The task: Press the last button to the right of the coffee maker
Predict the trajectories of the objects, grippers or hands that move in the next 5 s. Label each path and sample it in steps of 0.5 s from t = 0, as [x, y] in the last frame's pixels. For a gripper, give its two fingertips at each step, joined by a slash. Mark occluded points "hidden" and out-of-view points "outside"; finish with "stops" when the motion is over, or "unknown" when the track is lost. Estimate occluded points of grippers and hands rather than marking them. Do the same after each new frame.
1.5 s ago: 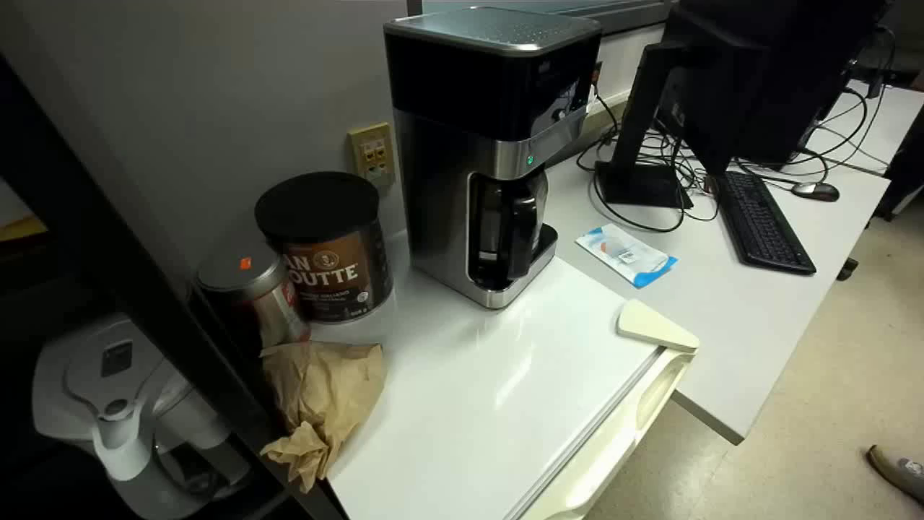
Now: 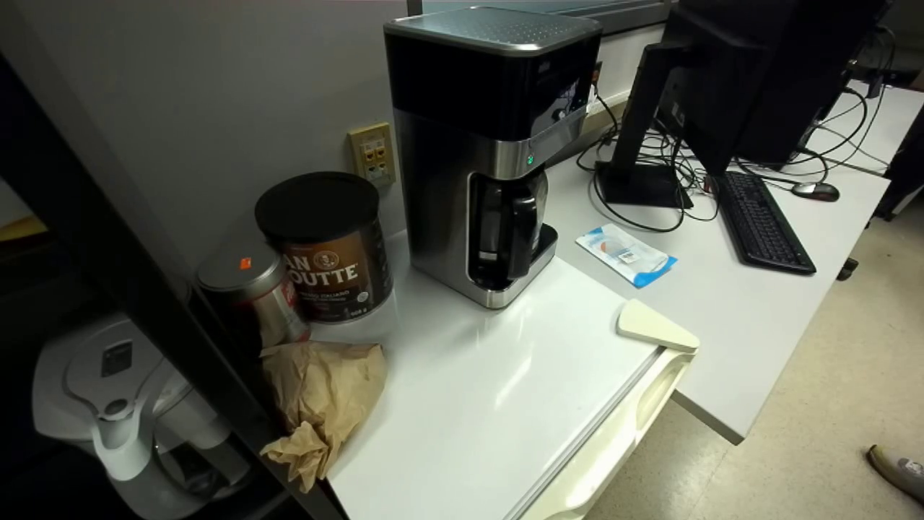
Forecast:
black robot gripper: outside outside [815, 76]/[820, 81] [740, 86]/[744, 92] [683, 98]/[686, 103] [638, 108]/[640, 112] [607, 112]/[610, 116] [592, 113]/[594, 117] [584, 113]/[587, 117] [580, 111]/[583, 116] [586, 105]/[589, 110]

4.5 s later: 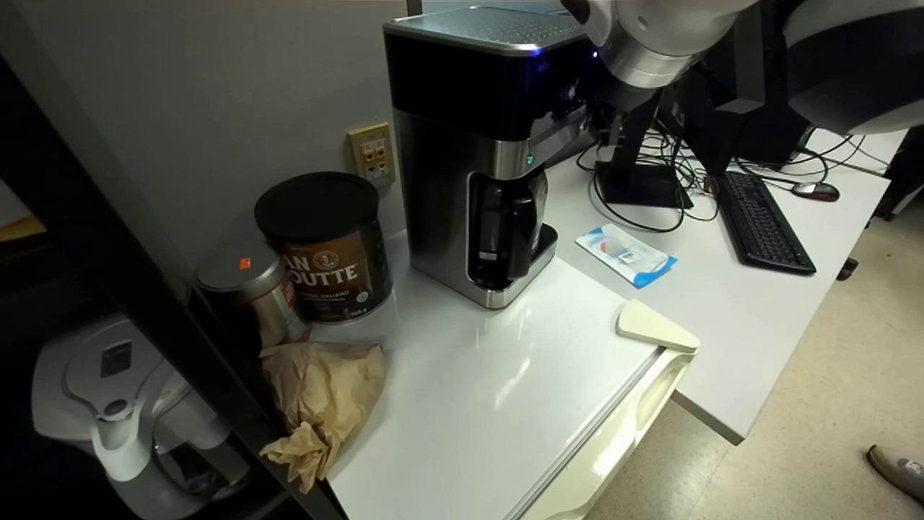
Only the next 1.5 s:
black robot gripper: [580, 111]/[583, 116] [589, 106]/[591, 110] [625, 113]/[628, 117] [719, 122]/[723, 129]

